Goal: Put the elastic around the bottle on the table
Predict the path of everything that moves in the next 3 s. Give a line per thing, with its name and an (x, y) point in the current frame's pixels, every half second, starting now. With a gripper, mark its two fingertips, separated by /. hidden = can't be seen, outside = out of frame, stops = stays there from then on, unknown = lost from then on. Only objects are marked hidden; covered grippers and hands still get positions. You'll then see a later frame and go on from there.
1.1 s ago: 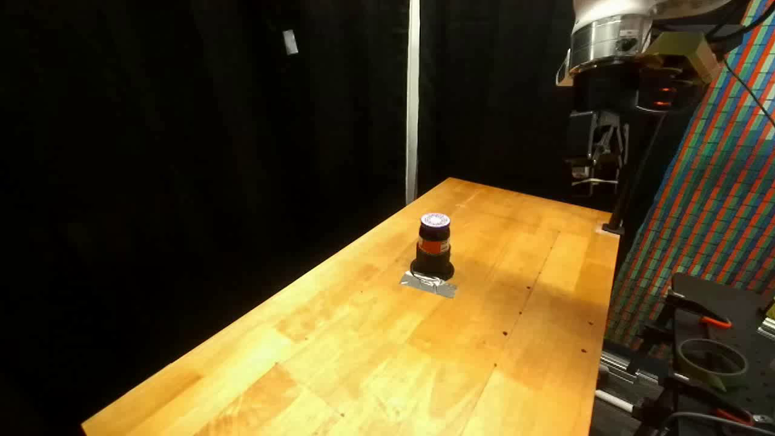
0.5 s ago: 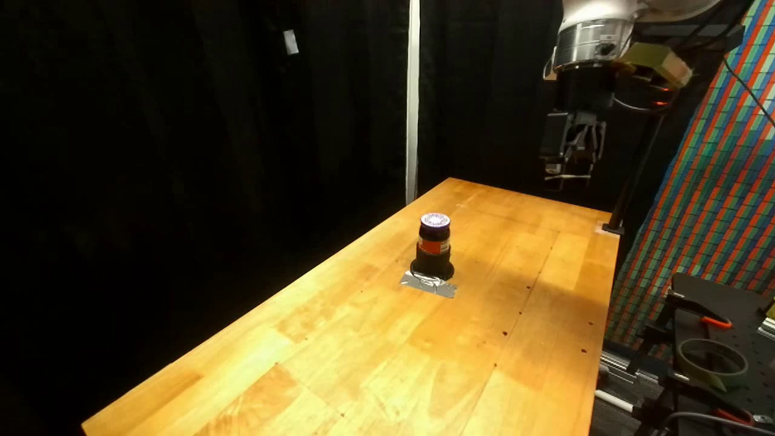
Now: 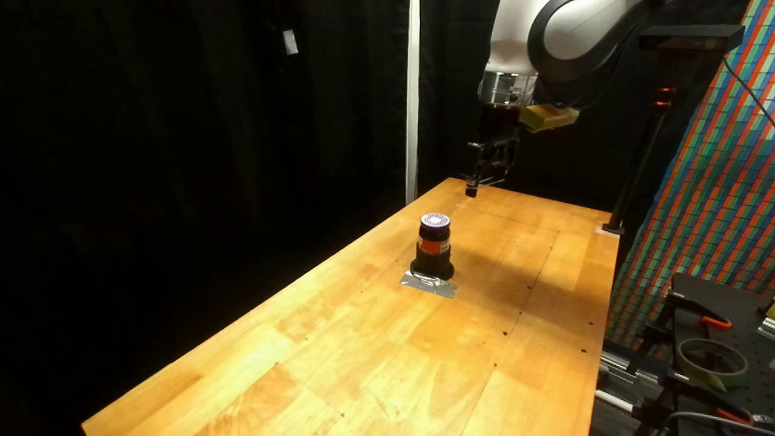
elastic band: (487, 183) (444, 203) (427, 218) (431, 228) (434, 231) stops
gripper: (496, 186)/(473, 195) (452, 203)/(429, 213) (437, 217)/(415, 229) (437, 226)/(416, 238) (451, 225)/(429, 238) (462, 241)/(446, 250) (457, 243)/(453, 244)

